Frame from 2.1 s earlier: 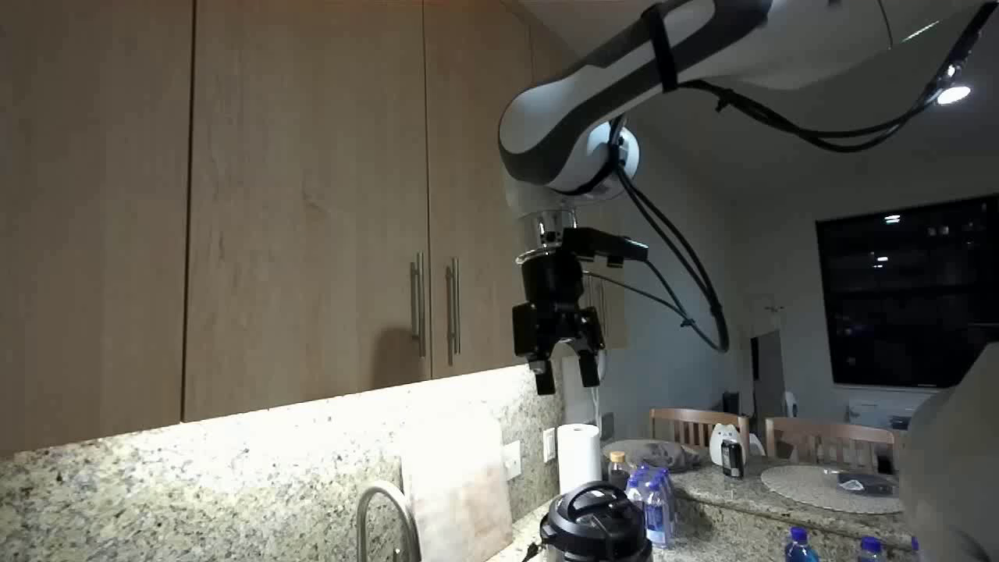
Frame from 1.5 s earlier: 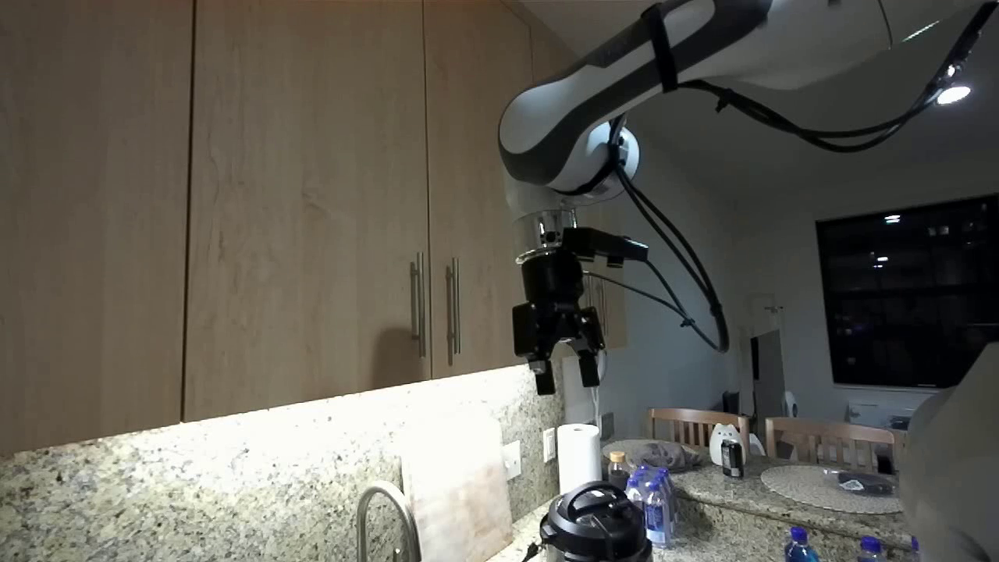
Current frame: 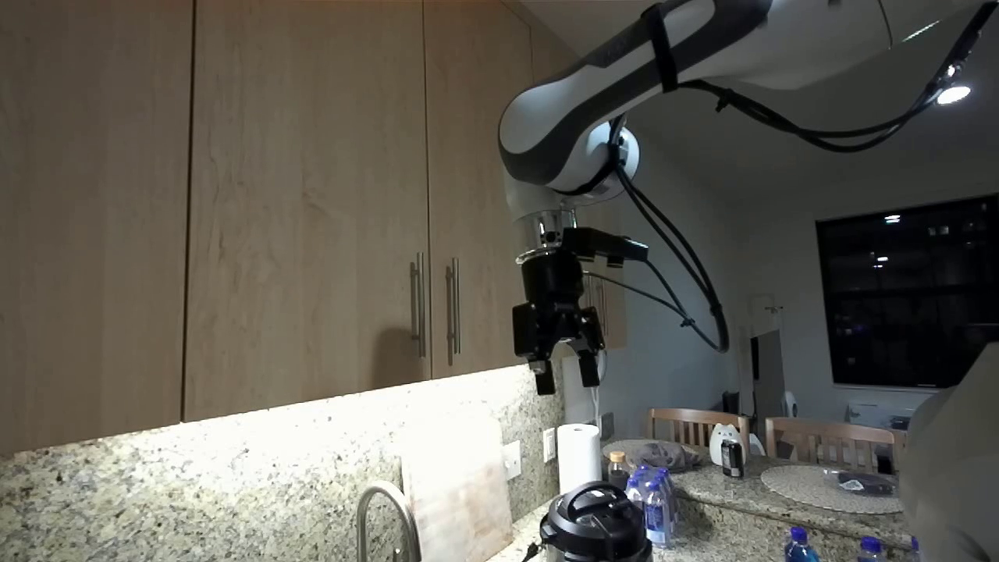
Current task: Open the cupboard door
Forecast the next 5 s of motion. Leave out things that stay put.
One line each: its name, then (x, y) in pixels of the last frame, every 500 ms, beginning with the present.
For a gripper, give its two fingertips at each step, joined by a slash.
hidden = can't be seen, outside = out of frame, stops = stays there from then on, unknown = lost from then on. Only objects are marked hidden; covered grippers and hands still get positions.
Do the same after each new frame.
gripper: (592, 386)/(550, 394) (592, 386)/(550, 394) (547, 372)/(502, 380) (470, 336)/(417, 337) (467, 295)/(412, 295) (475, 279)/(419, 281) (481, 257)/(427, 269) (477, 258)/(423, 271) (482, 235)/(432, 244) (459, 229)/(413, 237) (452, 270)/(410, 283)

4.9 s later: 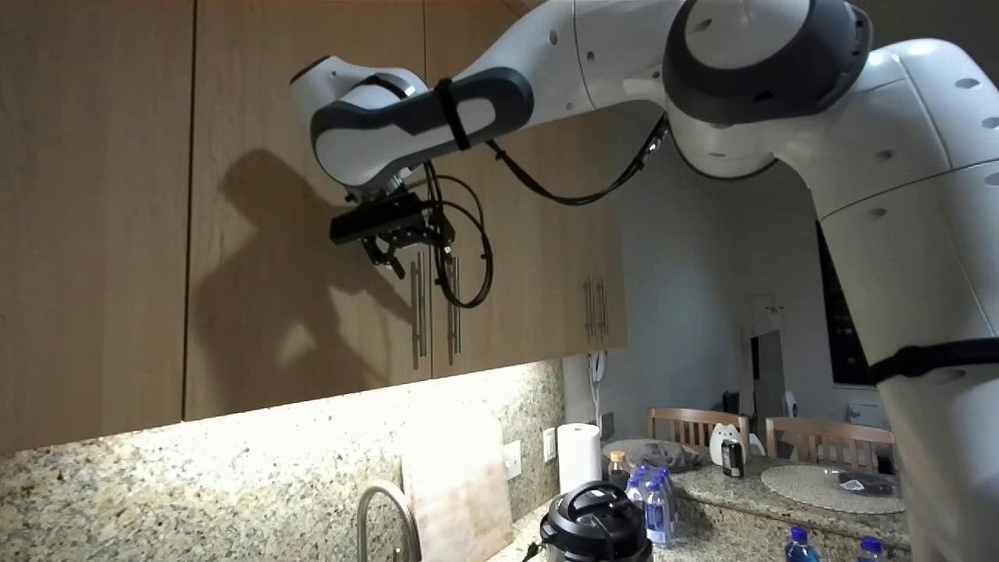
gripper: (450, 261)/(407, 272) (458, 282)/(418, 296) (458, 277)/(420, 292) (458, 278)/(420, 292) (452, 281)/(413, 296) (457, 276)/(420, 290) stops

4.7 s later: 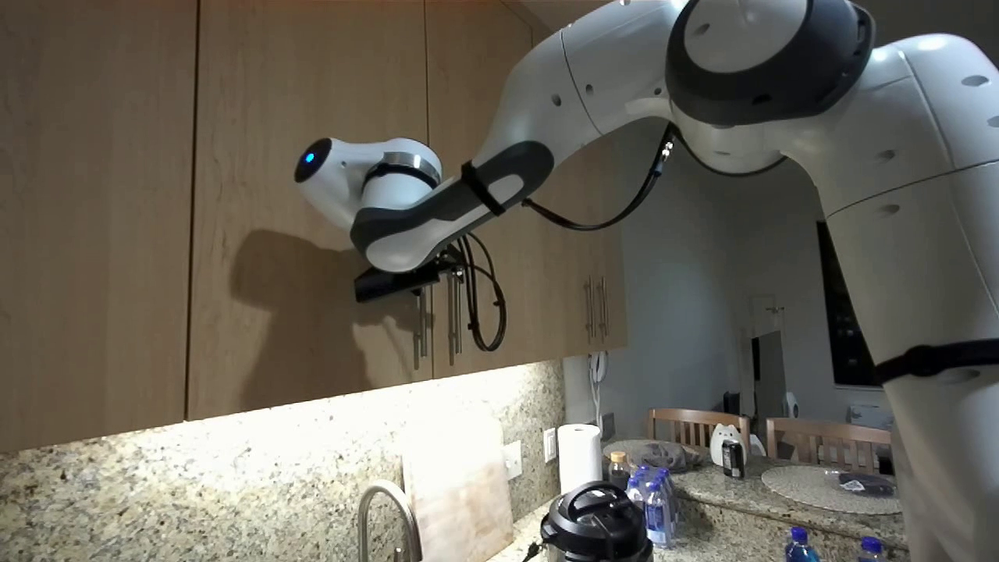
wooden cupboard door with metal handle: (307, 198) (309, 199) (310, 199) (311, 200) (316, 200) (321, 201) (326, 202) (331, 202) (335, 203) stops
gripper: (461, 278)/(422, 289) (462, 280)/(423, 289) (462, 281)/(423, 289) (464, 282)/(426, 288) (474, 285)/(435, 287) (487, 285)/(447, 287) (501, 285)/(458, 286) (506, 282)/(463, 285) (509, 276)/(469, 282) (511, 271)/(474, 279) (507, 266)/(475, 275)

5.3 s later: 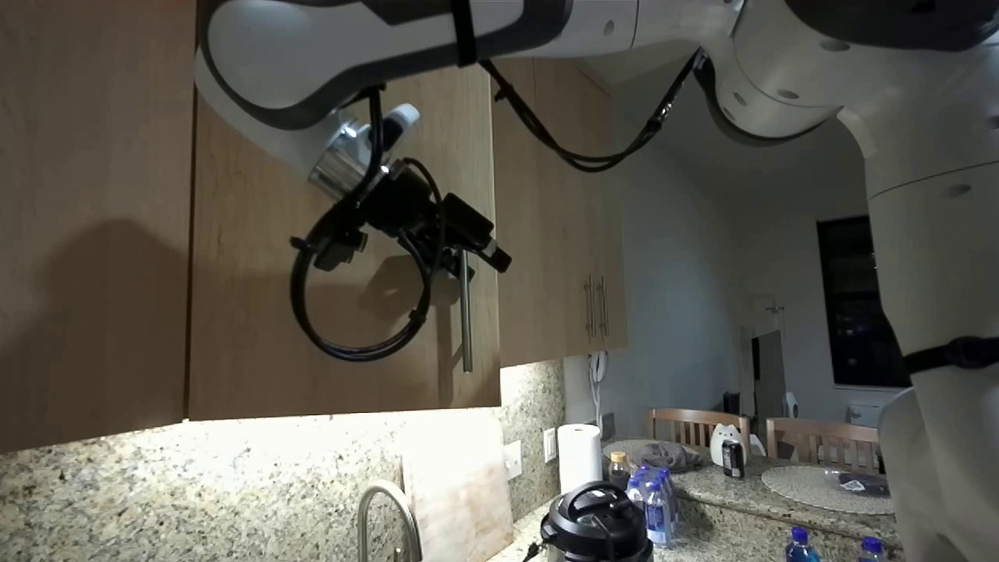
gripper: (506, 266)/(474, 275) (502, 262)/(472, 273) (496, 256)/(470, 270) (445, 252)/(411, 264) (414, 248)/(368, 260) (459, 230)/(404, 241) (548, 218)/(487, 227) (637, 220)/(577, 224) (647, 246)/(594, 240) (644, 255)/(592, 251) (625, 246)/(576, 237)

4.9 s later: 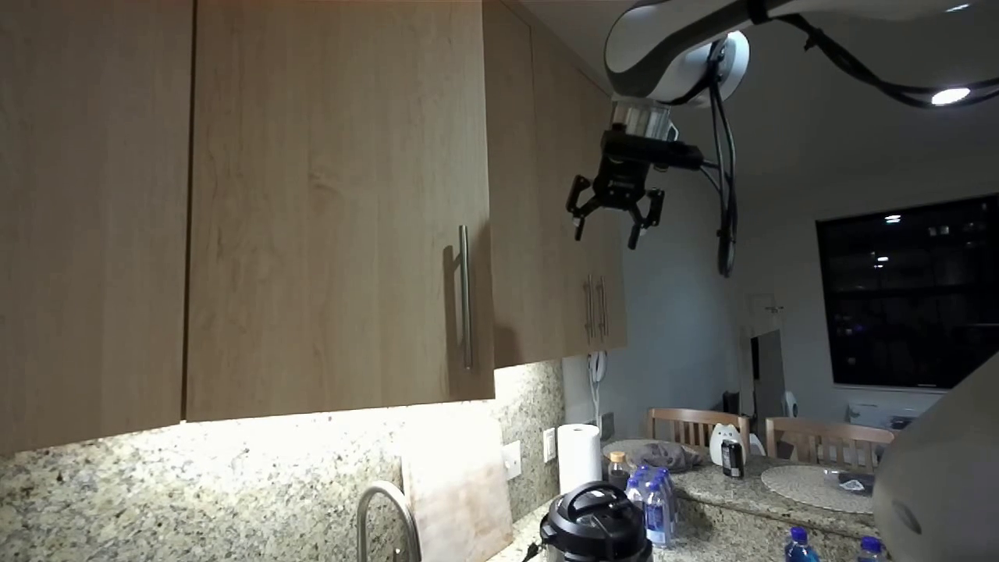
gripper: (631, 248)/(581, 241) (587, 242)/(544, 227) (550, 248)/(509, 231) (529, 252)/(491, 235) (514, 253)/(476, 237) (503, 253)/(466, 238) (497, 246)/(461, 231) stops

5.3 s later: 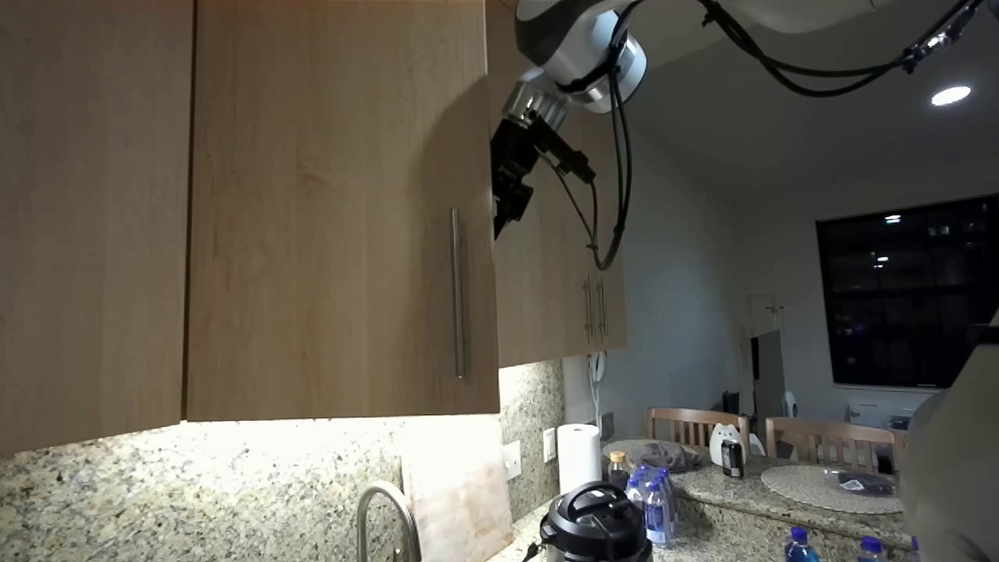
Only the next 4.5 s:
gripper: (490, 238)/(453, 221) (480, 231)/(443, 215) (471, 228)/(435, 213) (463, 224)/(429, 210) (453, 218)/(418, 204) (441, 212)/(406, 198) (427, 212)/(396, 197) (420, 216)/(394, 199) (413, 216)/(388, 198) (403, 215)/(378, 197)

